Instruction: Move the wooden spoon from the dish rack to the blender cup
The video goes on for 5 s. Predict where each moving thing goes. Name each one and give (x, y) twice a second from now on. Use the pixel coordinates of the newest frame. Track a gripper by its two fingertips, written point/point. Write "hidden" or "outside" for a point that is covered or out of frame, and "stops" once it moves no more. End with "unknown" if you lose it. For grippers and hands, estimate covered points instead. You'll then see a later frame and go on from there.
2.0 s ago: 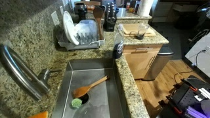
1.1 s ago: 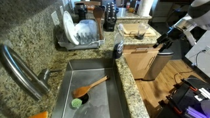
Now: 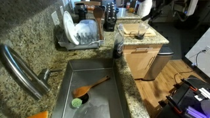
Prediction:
gripper: (143, 18)/(141, 1) outside outside outside outside (110, 4)/outside (110, 13)/(109, 6) (107, 13)/(106, 5) (103, 16)/(101, 8) (100, 19)/(99, 10) (95, 16)/(94, 8)

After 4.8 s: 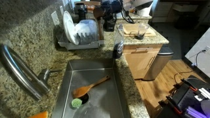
gripper: (98, 19)/(96, 10) (94, 9)/(94, 4) (98, 7)/(98, 3) (99, 9)/(98, 2) (101, 9)/(101, 8) (102, 10)/(102, 8) (103, 11)/(102, 6) (102, 14)/(100, 6) (99, 15)/(97, 8) (96, 18)/(94, 9) (96, 14)/(95, 3)

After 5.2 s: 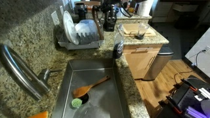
gripper: (96, 10)/outside (97, 12)/(97, 2) (98, 14)/(98, 5) (99, 16)/(99, 8) (98, 20)/(97, 11) (95, 20)/(94, 11) (94, 20)/(93, 11) (95, 15)/(95, 4) (95, 16)/(95, 5) (94, 16)/(95, 7) (93, 17)/(93, 8)

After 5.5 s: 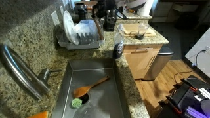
dark wooden spoon: (96, 22) (96, 22) (96, 22) (96, 16) (96, 7) (100, 4) (115, 3) (137, 2) (148, 2) stops
gripper: (93, 17)/(93, 8) (92, 16)/(93, 8) (92, 15)/(93, 8) (90, 1)/outside outside outside outside outside outside outside outside

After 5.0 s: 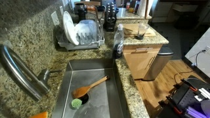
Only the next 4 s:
dark wooden spoon: (147, 1) (142, 3) (141, 6) (142, 8) (141, 11) (140, 14) (140, 16) stops
gripper: outside outside outside outside (138, 1)/outside (138, 3)/(141, 0) (137, 7)/(140, 4) (136, 7)/(140, 5) (137, 7)/(141, 4)

